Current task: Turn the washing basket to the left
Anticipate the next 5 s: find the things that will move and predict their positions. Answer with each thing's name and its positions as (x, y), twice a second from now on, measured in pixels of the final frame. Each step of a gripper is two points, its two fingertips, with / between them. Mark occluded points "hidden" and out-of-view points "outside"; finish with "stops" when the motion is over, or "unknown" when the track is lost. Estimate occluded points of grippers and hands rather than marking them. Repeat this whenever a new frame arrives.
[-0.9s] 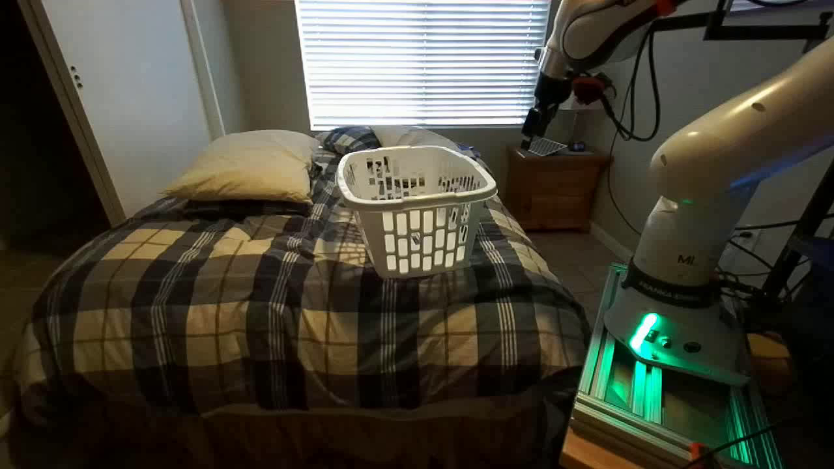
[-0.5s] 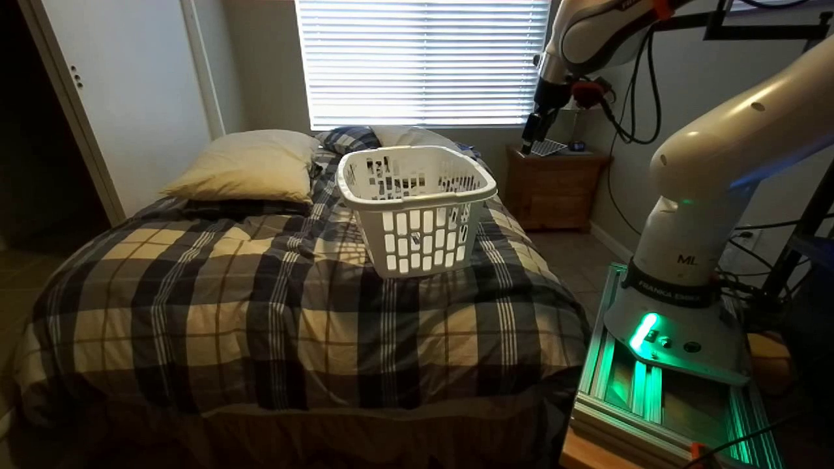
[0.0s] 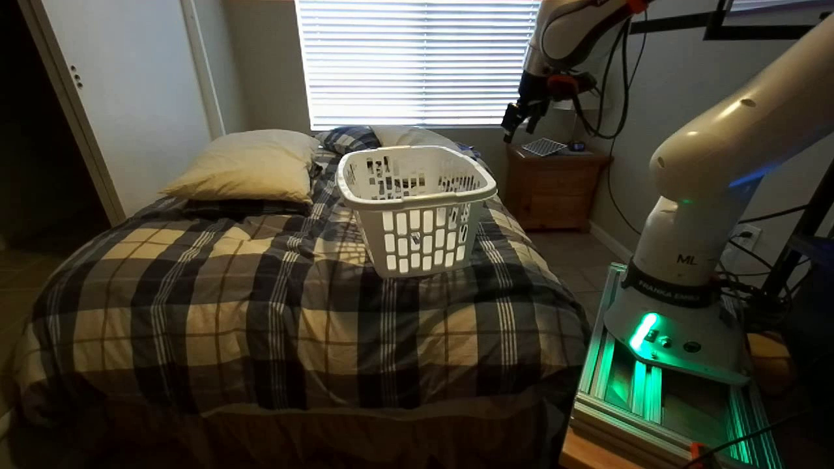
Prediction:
gripper: (529, 132)/(508, 142) (504, 145)/(478, 153) (493, 157)/(467, 162) (484, 163)/(462, 166) (479, 167)/(470, 168) (470, 162)/(464, 163) (464, 160)/(459, 162) (465, 160)/(459, 162) (460, 153)/(455, 156) (448, 143)/(445, 146) (435, 147)/(434, 150)

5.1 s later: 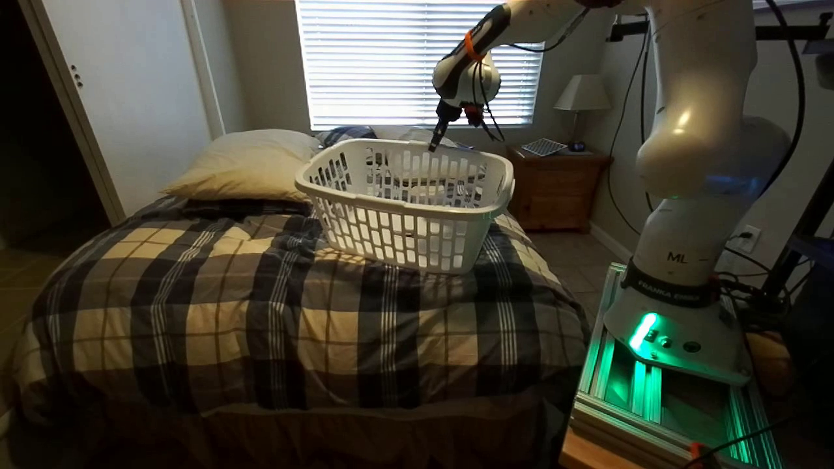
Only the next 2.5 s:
gripper: (433, 147)/(432, 150) (426, 145)/(426, 149) (424, 137)/(423, 145) (424, 116)/(420, 131) (441, 108)/(434, 121) (447, 108)/(437, 119)

